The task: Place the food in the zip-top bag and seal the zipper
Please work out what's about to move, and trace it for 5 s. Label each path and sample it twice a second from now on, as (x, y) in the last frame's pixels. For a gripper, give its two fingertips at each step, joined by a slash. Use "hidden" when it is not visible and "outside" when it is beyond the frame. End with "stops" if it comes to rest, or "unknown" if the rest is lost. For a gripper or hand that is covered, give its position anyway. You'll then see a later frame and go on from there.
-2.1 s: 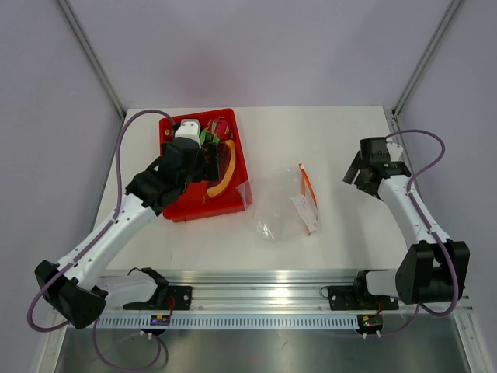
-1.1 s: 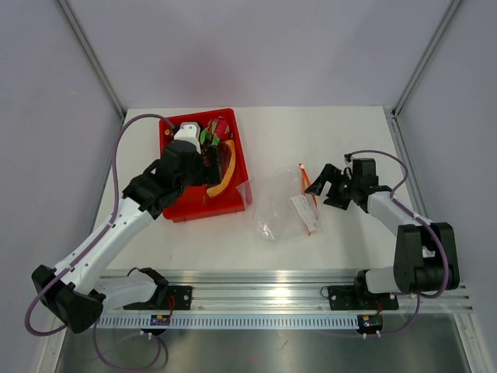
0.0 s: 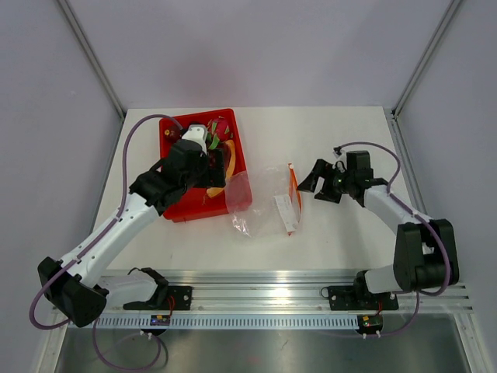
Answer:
clear zip-top bag with orange zipper: (265, 200) (266, 195) (319, 182) (390, 198) (379, 197) (379, 197) (371, 189) (348, 173) (323, 165) (317, 179) (313, 196)
robot's left gripper: (196, 173)/(224, 174) (195, 181)/(223, 182) (194, 181)/(222, 182) (195, 182)/(223, 183) (193, 185)/(221, 187) (196, 186)/(223, 188) (197, 185)/(224, 188) (203, 186)/(229, 189) (242, 174)/(266, 170) (248, 174)/(270, 169) (213, 166)/(238, 164)
robot's right gripper: (298, 188)/(314, 196) (294, 195)/(294, 195) (355, 179)/(355, 179) (372, 164)/(372, 164) (318, 159)/(335, 160) (344, 172)/(363, 172) (353, 184)/(364, 182) (337, 151)/(337, 151) (308, 148)/(308, 148) (305, 159)/(305, 159) (301, 175)/(301, 175)

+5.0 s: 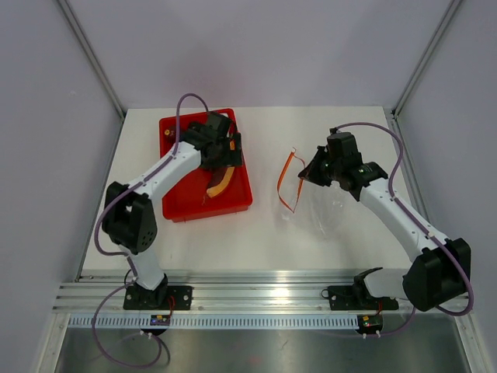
toy meat slab with orange rind: (221, 169) (221, 169) (221, 169) (216, 157) (211, 158) (212, 165) (221, 171) (221, 171) (221, 171) (223, 171) (219, 153)
robot's left gripper: (213, 166)/(238, 164) (212, 185)/(232, 190) (219, 185)/(219, 185) (215, 166)/(215, 166) (205, 169)/(205, 169) (198, 187)/(212, 176) (192, 167)/(213, 156) (201, 164)/(222, 159) (214, 167)/(228, 165) (224, 163)/(233, 161) (223, 155)/(223, 155)

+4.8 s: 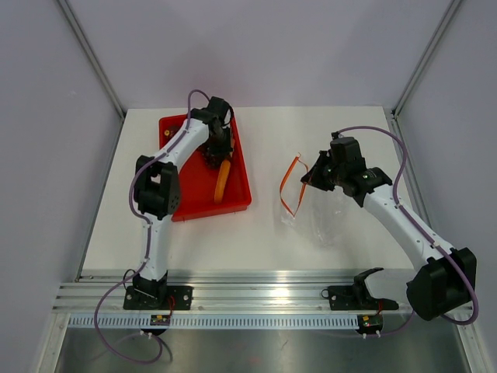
clear zip-top bag with orange zipper: (314, 202) (308, 199) (295, 188) (286, 185) (280, 182) (278, 172) (269, 163) (271, 170) (272, 172) (265, 169) (267, 165)
toy meat slab with orange rind: (225, 170) (207, 116) (236, 135) (246, 136) (254, 139) (256, 152) (256, 156) (257, 165) (252, 165) (249, 150) (256, 160)
robot's left gripper: (228, 160)/(228, 160) (208, 109)/(208, 109) (230, 128)/(231, 128) (234, 122)/(234, 122) (250, 133)/(250, 133) (253, 146)/(253, 146) (253, 152)/(253, 152) (254, 161)/(255, 161) (249, 162)/(250, 162) (248, 151)/(248, 151) (248, 157)/(255, 157)
robot's right gripper: (303, 180)/(303, 180) (298, 177)/(298, 177) (289, 167)/(289, 167) (277, 163)/(277, 163) (276, 162)/(276, 162) (274, 160)/(274, 160) (267, 151)/(267, 151) (266, 150)/(266, 150) (266, 148)/(266, 148) (265, 147)/(265, 147) (263, 143)/(263, 143)

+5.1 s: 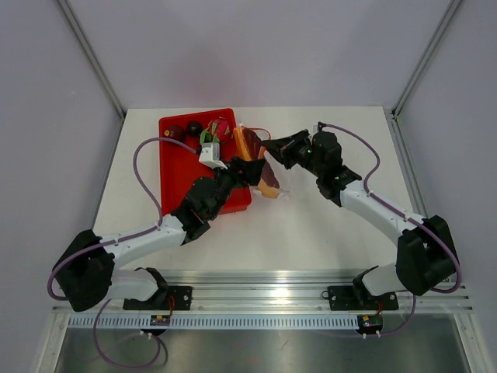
clear zip-top bag with orange zipper: (268, 165) (277, 169) (275, 170) (274, 170) (274, 169) (270, 165) (265, 159) (275, 157) (277, 171) (286, 186) (280, 180)
toy meat slab with orange rind: (257, 162) (262, 172) (257, 173) (256, 174) (258, 172) (259, 166) (261, 158) (270, 157) (277, 173) (288, 187) (280, 181)
robot's left gripper: (244, 159)/(263, 159) (220, 163)/(234, 161) (221, 182)/(238, 174) (238, 190)/(250, 180) (246, 183)/(246, 183) (244, 163)/(244, 163) (250, 160)/(250, 160) (257, 167)/(257, 167) (248, 183)/(248, 183) (235, 182)/(249, 181) (189, 146)/(203, 141)
robot's right gripper: (263, 143)/(263, 143) (263, 144)/(263, 144) (262, 145)/(262, 145) (257, 149)/(257, 149) (256, 150)/(256, 150) (262, 139)/(262, 139) (268, 130)/(268, 130) (275, 132)/(275, 132) (279, 149)/(279, 149) (282, 163)/(282, 163) (279, 156)/(279, 156)

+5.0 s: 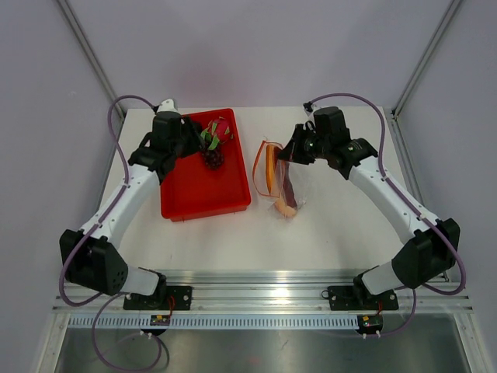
clear zip-top bag with orange zipper: (280, 180) (280, 180) (278, 182) (276, 182) (274, 183) (272, 183) (272, 184) (273, 187) (272, 192) (272, 190) (272, 187)
toy meat slab with orange rind: (280, 181) (280, 182) (278, 184) (275, 184) (271, 185) (267, 185) (269, 186) (269, 189) (270, 193) (269, 191) (267, 188)
bunch of dark purple grapes: (211, 155) (211, 155) (211, 155) (210, 161) (208, 169) (206, 178) (204, 177) (196, 162) (229, 154) (240, 162) (244, 171)
robot's left gripper: (191, 145)/(203, 140) (196, 165)/(217, 157) (206, 161)/(217, 156) (205, 168)/(209, 167) (194, 190)/(217, 183) (193, 177)/(215, 170) (198, 182)/(213, 177) (198, 161)/(204, 158) (230, 148)/(235, 148) (244, 153)/(246, 153) (251, 163)/(252, 162)
robot's right gripper: (280, 156)/(280, 156) (277, 157)/(277, 157) (274, 158)/(274, 158) (271, 160)/(271, 160) (270, 161)/(270, 161) (270, 161)/(270, 161) (269, 162)/(269, 162) (268, 163)/(268, 163) (265, 164)/(265, 164) (262, 160)/(262, 160) (257, 158)/(257, 158)

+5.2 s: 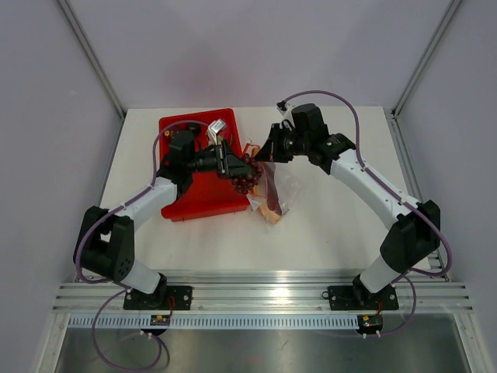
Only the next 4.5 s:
clear zip-top bag with orange zipper: (272, 186) (269, 178) (266, 172) (266, 172) (263, 174) (255, 183) (252, 198) (244, 207) stops
toy meat slab with orange rind: (266, 186) (264, 175) (261, 166) (266, 166) (263, 168) (251, 179) (246, 197) (239, 206) stops
bunch of dark purple grapes: (246, 175) (245, 176) (243, 177) (243, 175) (239, 176) (227, 180) (221, 184) (220, 187) stops
robot's left gripper: (254, 172)/(256, 171) (256, 177)/(258, 175) (255, 173)/(257, 170) (257, 168)/(259, 165) (255, 173)/(258, 170) (231, 176)/(244, 171) (222, 187)/(242, 182) (216, 186)/(239, 183) (219, 180)/(234, 178) (210, 179)/(234, 178)
robot's right gripper: (256, 158)/(256, 158) (247, 158)/(247, 158) (244, 174)/(244, 174) (238, 171)/(238, 171) (235, 175)/(235, 175) (220, 175)/(220, 175) (216, 174)/(216, 174) stops

